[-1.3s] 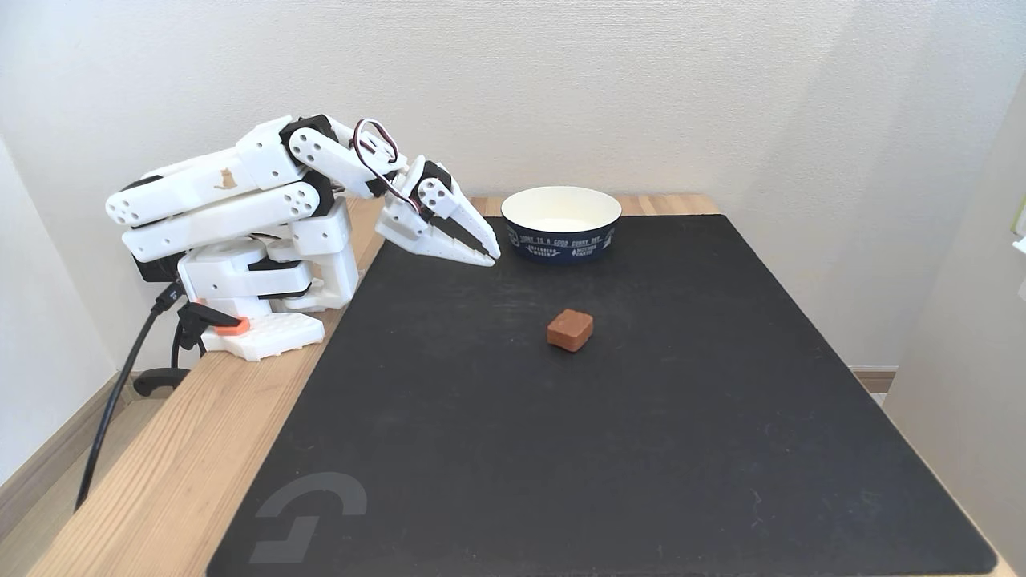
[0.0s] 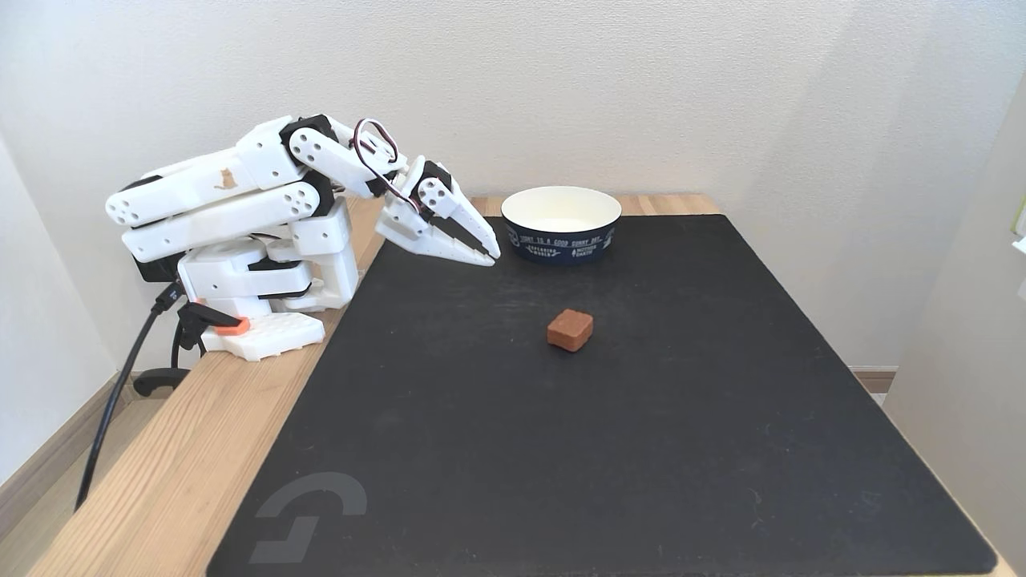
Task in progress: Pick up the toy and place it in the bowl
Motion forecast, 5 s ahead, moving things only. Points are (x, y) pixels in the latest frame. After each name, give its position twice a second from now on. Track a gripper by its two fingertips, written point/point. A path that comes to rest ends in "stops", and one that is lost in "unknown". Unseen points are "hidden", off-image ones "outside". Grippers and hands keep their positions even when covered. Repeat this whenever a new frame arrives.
brown toy block: (569, 330) (569, 330) (569, 330) (569, 330) (569, 330) (568, 329) (559, 325) (563, 291) (567, 256) (571, 221) (571, 221)
white robot gripper: (492, 263)/(499, 255) (492, 263)/(505, 250) (505, 269)/(558, 241) (516, 285)/(597, 267) (525, 317)/(608, 343) (532, 330)/(606, 358) (540, 329)/(572, 346) (550, 269)/(576, 277) (561, 209)/(580, 207) (571, 149)/(583, 138) (503, 245)/(510, 236)

